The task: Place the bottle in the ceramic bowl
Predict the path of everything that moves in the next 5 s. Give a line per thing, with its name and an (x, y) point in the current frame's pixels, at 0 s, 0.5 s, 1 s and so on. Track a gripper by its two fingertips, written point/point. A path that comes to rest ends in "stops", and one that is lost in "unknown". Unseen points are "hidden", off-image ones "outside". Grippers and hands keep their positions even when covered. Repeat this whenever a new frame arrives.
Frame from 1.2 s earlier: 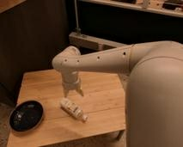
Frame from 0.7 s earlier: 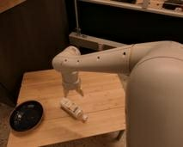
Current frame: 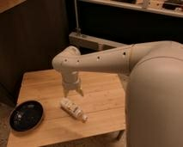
clear plastic bottle with white cap: (73, 110) (73, 110) (73, 110) (73, 110) (73, 110) (73, 110) (73, 110) (73, 110) (73, 110) (70, 109) (59, 104)
robot's right gripper: (64, 95)/(82, 93) (64, 95)/(82, 93) (64, 95)/(82, 93) (63, 95)/(80, 90) (59, 99)/(73, 91) (58, 103)/(72, 94) (61, 106)/(74, 96) (60, 108)/(73, 98) (61, 112)/(73, 101) (63, 108)/(67, 105) (55, 99)/(56, 98)

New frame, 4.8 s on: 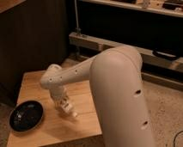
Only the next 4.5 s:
clear plastic bottle with white cap: (65, 105) (49, 103) (35, 104) (26, 108) (26, 109) (28, 107) (26, 108) stops
robot's right gripper: (61, 102)/(62, 101) (46, 98)/(47, 97) (30, 99)/(31, 98) (18, 105)/(21, 102) (13, 110)/(25, 99) (12, 110)/(25, 99) (12, 110)/(25, 99) (12, 110)/(25, 99) (15, 108)/(23, 101) (10, 113)/(27, 97)

